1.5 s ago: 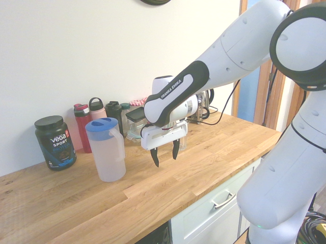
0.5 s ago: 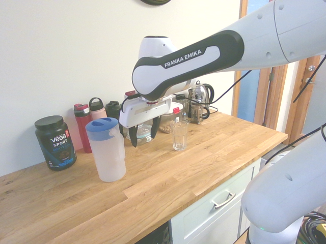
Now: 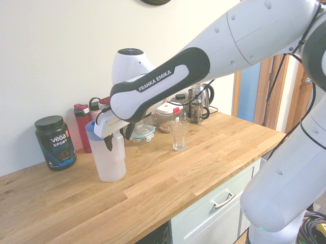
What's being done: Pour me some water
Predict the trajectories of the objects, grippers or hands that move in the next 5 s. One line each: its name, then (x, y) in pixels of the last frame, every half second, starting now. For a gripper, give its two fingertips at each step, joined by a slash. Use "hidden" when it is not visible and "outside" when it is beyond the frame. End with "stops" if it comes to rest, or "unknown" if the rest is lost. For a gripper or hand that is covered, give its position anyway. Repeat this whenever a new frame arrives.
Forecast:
translucent pitcher with blue lid: (106, 149) (106, 149) (106, 149) (106, 150) (106, 148) (117, 131) (154, 104) (181, 87) (203, 95) (209, 107) (207, 108)
robot gripper with black fingers: (111, 151)/(127, 140) (111, 148)/(126, 139) (112, 146)/(125, 139) (114, 147)/(122, 140) (115, 145)/(121, 139) (126, 124)/(131, 120) (167, 93)/(170, 91) (196, 75)/(198, 73) (215, 82)/(216, 80) (219, 94)/(217, 92) (216, 97)/(214, 95)

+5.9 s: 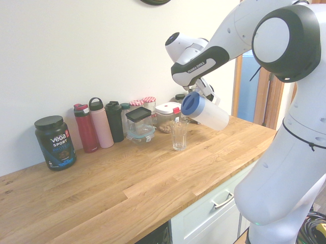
translucent pitcher with blue lid: (205, 111) (207, 113) (205, 109) (194, 88) (148, 91) (116, 105) (113, 123) (114, 135) (112, 142) (110, 144) (109, 145)
robot gripper with black fingers: (210, 101)/(208, 99) (210, 103)/(208, 101) (210, 98)/(209, 96) (204, 73)/(203, 70) (163, 78)/(165, 75) (133, 95)/(137, 92) (130, 117)/(133, 113) (130, 129)/(133, 125) (126, 136)/(129, 131) (124, 137)/(127, 133) (123, 138)/(129, 132)

